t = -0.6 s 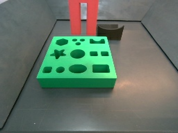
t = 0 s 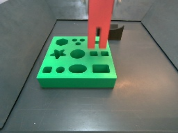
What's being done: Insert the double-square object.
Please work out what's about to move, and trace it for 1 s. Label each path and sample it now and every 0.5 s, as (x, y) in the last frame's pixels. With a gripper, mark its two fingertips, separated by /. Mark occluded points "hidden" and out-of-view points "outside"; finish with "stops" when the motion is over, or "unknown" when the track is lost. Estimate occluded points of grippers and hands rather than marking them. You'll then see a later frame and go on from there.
red double-square peg: (100, 22) (102, 31) (100, 42)
robot gripper: (87, 14)/(113, 15) (90, 26)/(115, 26) (89, 38)/(112, 39)

